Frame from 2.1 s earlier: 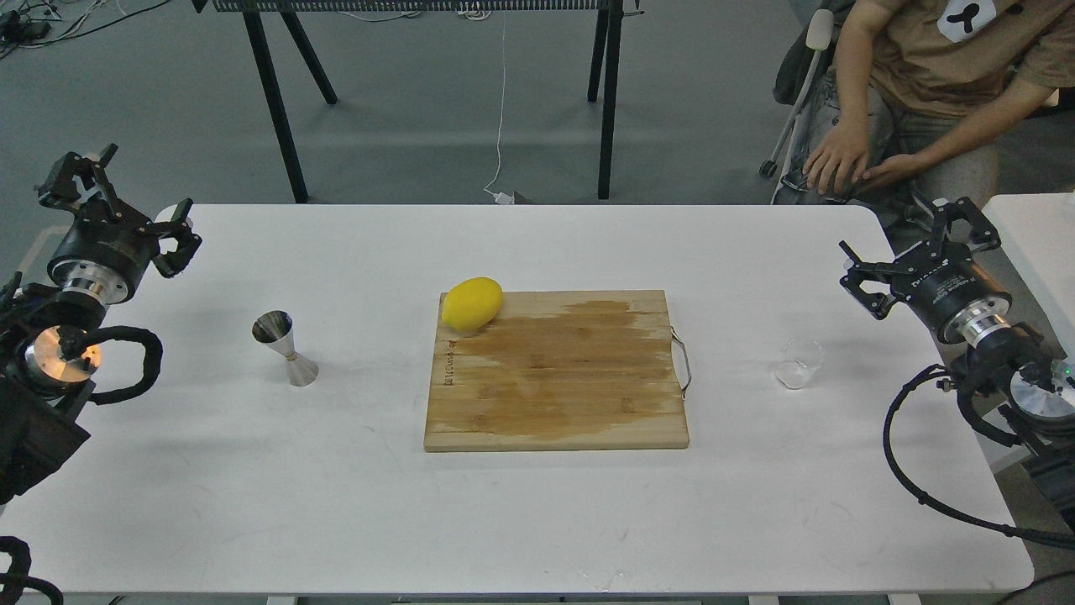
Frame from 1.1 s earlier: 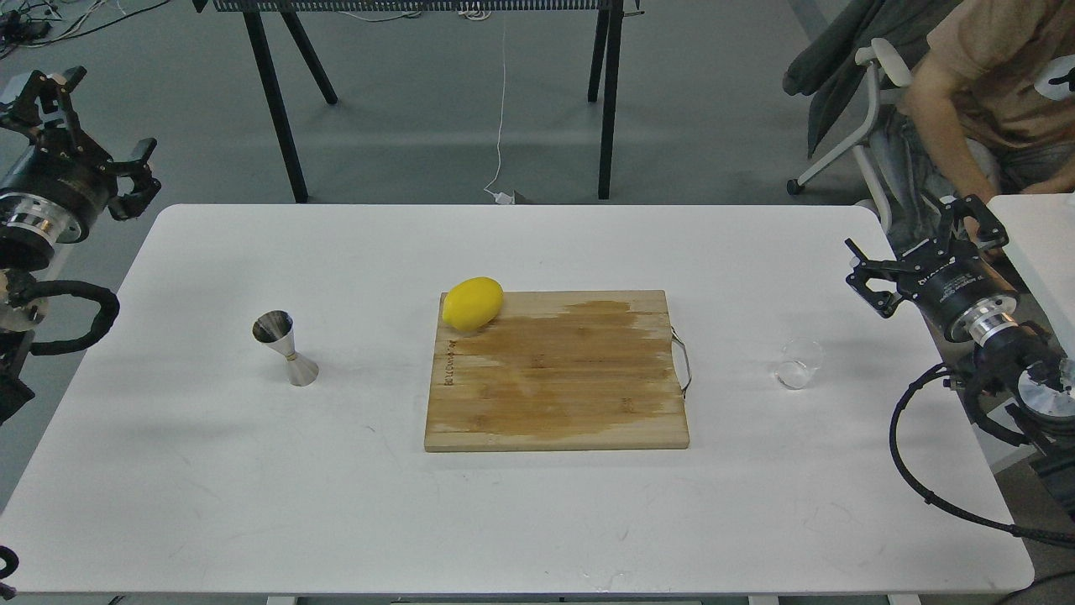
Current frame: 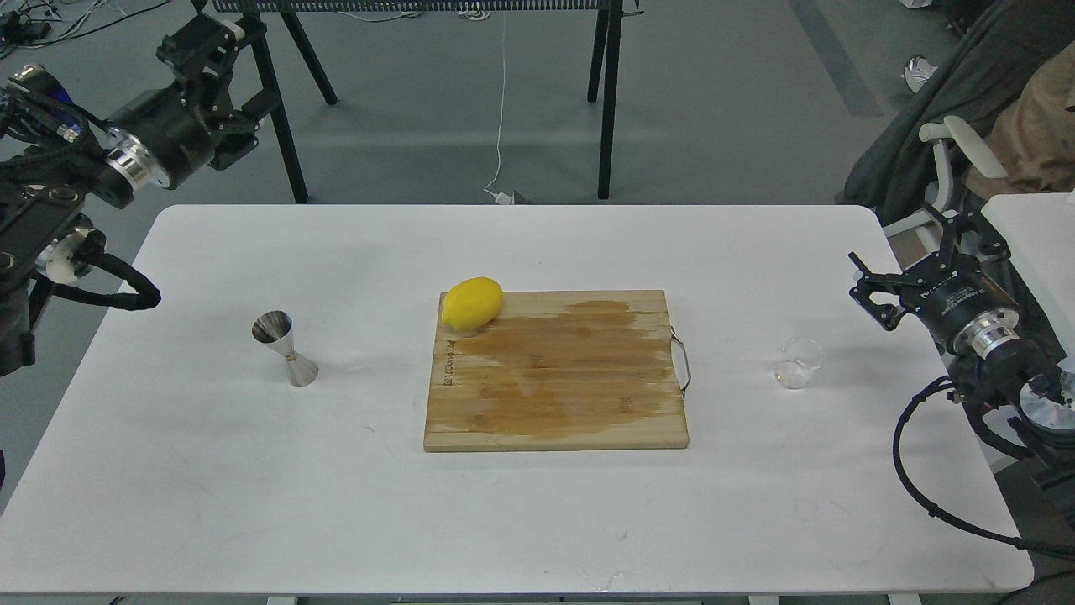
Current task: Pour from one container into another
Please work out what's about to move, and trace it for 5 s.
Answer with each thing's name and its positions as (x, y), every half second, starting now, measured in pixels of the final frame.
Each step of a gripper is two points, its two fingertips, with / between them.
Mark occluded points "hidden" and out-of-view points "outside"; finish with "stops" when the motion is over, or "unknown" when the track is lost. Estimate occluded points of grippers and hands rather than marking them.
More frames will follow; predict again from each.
steel jigger: (286, 348) (286, 348) (286, 348) (286, 348) (286, 348) (286, 348) (286, 348) (286, 348) (286, 348) (294, 320) (310, 266)
robot's left gripper: (273, 37)/(280, 100) (282, 128)/(262, 168) (250, 192)/(207, 201) (249, 311)/(195, 299) (296, 378)/(244, 364) (295, 372)/(241, 363) (320, 361)/(267, 353) (337, 343)/(287, 336) (328, 338)/(292, 334) (313, 334)/(308, 333) (333, 267)/(329, 266)
robot's right gripper: (926, 208)/(858, 253) (924, 217)/(857, 262) (927, 221)/(860, 265) (928, 229)/(861, 272) (929, 231)/(863, 275) (936, 231)/(869, 275) (947, 226)/(878, 270) (957, 222)/(887, 266) stops

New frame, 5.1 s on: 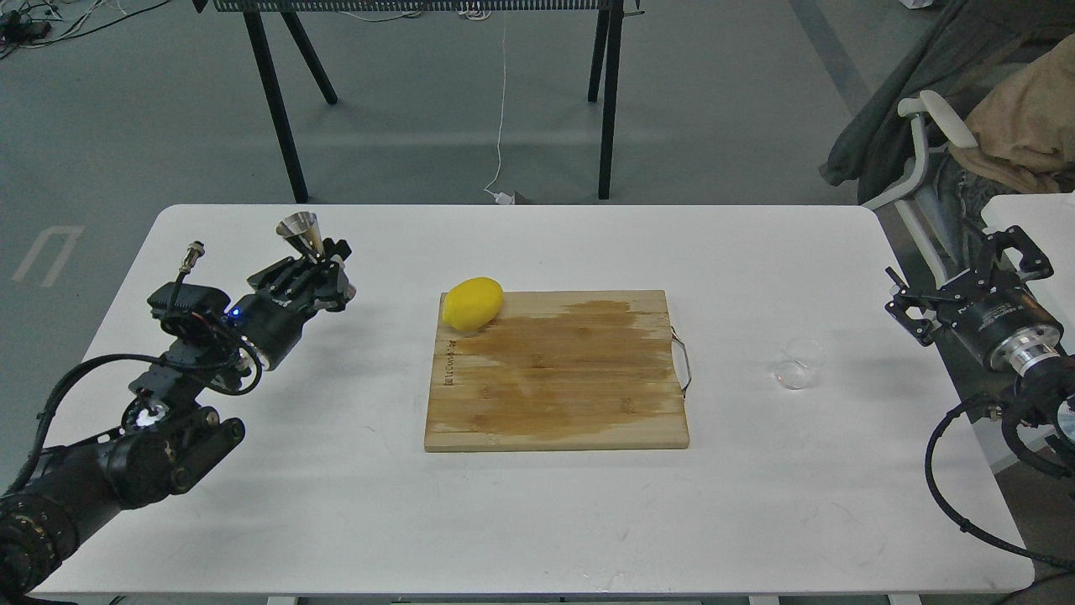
steel jigger: (314, 254) (506, 236) (580, 301) (547, 329) (545, 335) (543, 355) (548, 369) (543, 354) (537, 355) (540, 364) (541, 366)
robot's left gripper: (373, 222)/(368, 222) (562, 241)/(557, 237) (595, 298)/(590, 294) (576, 333)/(572, 329) (580, 340)/(566, 326) (583, 357)/(567, 340) (583, 376)/(570, 360) (582, 352)/(567, 337) (574, 354)/(555, 335) (578, 369)/(543, 333) (577, 380)/(537, 340)

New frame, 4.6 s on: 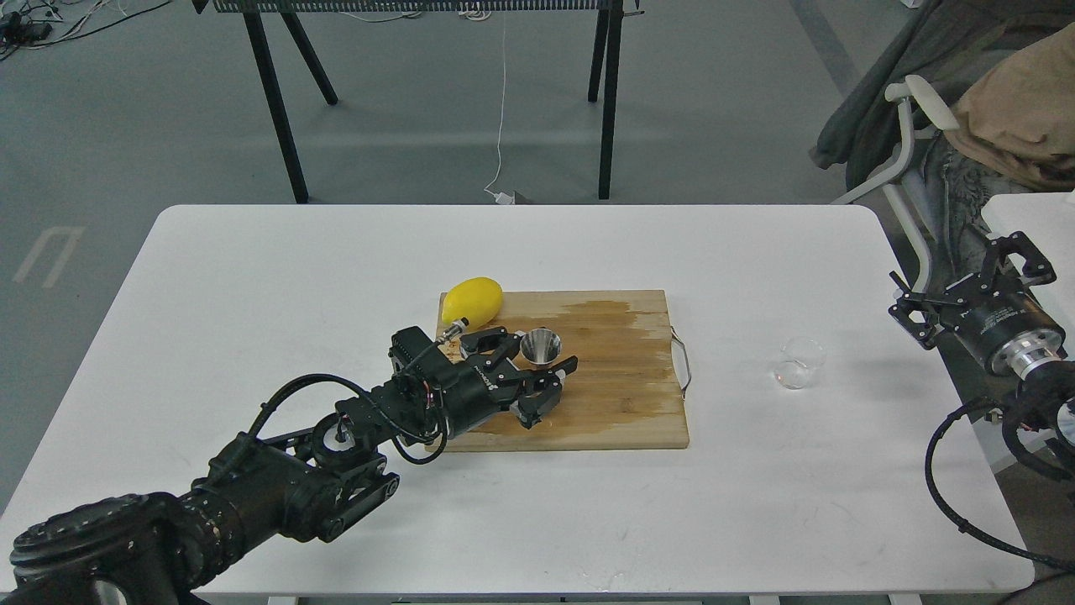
robot's left gripper: (578, 375)/(539, 335) (576, 387)/(536, 347) (573, 397)/(533, 358) (573, 398)/(533, 359) (560, 399)/(520, 360) (530, 393)/(490, 356) (435, 308)/(390, 283) (376, 201)/(342, 219) (280, 123)/(291, 179) (220, 89)/(262, 150) (217, 104)/(259, 164)
robot's right gripper: (970, 229)/(900, 271) (971, 227)/(900, 270) (969, 226)/(898, 269) (970, 226)/(899, 269) (971, 226)/(900, 268) (971, 226)/(900, 269) (972, 226)/(901, 268) (967, 218)/(895, 261) (997, 169)/(914, 214) (953, 281)/(878, 298) (930, 361)/(857, 373)

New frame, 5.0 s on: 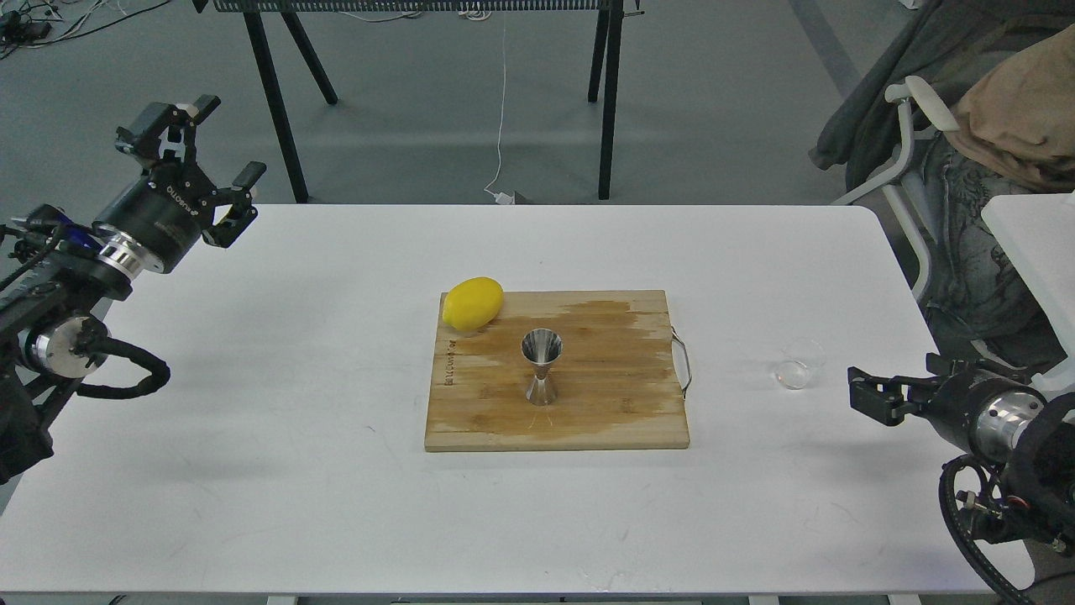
small clear glass cup: (798, 363) (798, 363) (798, 363) (798, 363) (798, 363) (798, 363) (798, 363) (797, 362) (796, 360) (795, 352) (784, 329)
robot's left gripper: (218, 104)/(260, 165) (226, 117)/(266, 176) (223, 123)/(264, 183) (219, 123)/(260, 185) (219, 131)/(260, 192) (219, 133)/(260, 194) (213, 137)/(254, 197) stops
robot's right gripper: (930, 361)/(857, 374) (883, 358)/(816, 378) (850, 374)/(786, 393) (852, 373)/(789, 389) (844, 350)/(781, 367) (830, 349)/(775, 364) (824, 358)/(776, 372) (824, 354)/(776, 367) (812, 350)/(777, 361) (810, 341)/(777, 351) (802, 319)/(772, 331)

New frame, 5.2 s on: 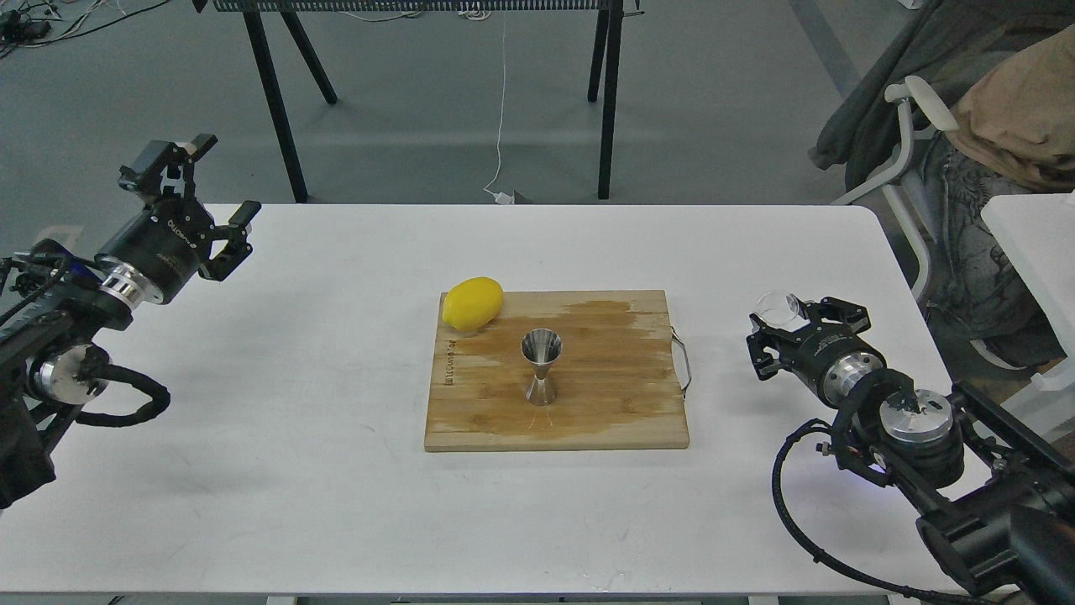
small clear glass cup: (778, 318) (675, 258) (586, 267) (563, 289) (556, 295) (549, 292) (548, 291) (544, 299) stops
robot's left gripper: (213, 142)/(253, 202) (246, 150)/(283, 210) (243, 150)/(280, 210) stops
robot's right gripper: (784, 289)/(754, 306) (674, 222)/(651, 253) (578, 235)/(568, 270) (558, 260)/(556, 294) (543, 278)/(547, 308) (540, 272)/(546, 301) (535, 272)/(542, 301) (534, 278)/(543, 306) stops

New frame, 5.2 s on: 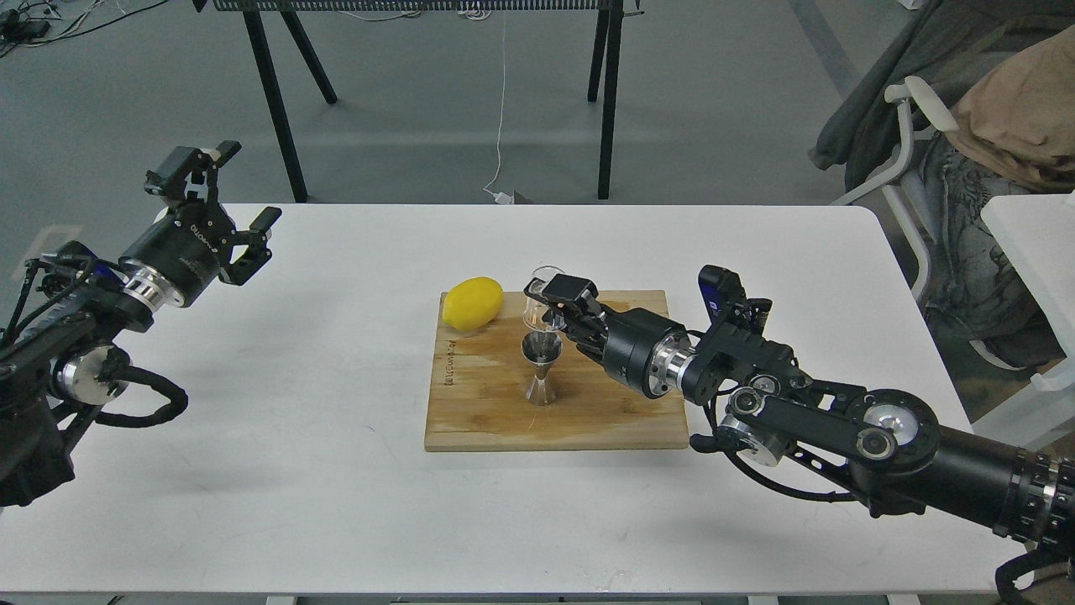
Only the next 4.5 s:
small clear glass cup: (544, 299) (543, 303) (543, 304) (603, 295) (719, 278) (809, 298) (818, 327) (823, 354) (817, 360) (816, 360)
robot's right gripper: (531, 288)/(545, 311) (530, 289)/(546, 310) (528, 294)/(544, 315) (541, 256)/(553, 281) (698, 193)/(672, 221) (825, 291)/(790, 295) (844, 338)/(811, 339) (841, 342)/(802, 343) (837, 342)/(797, 343) (846, 343)/(790, 345)

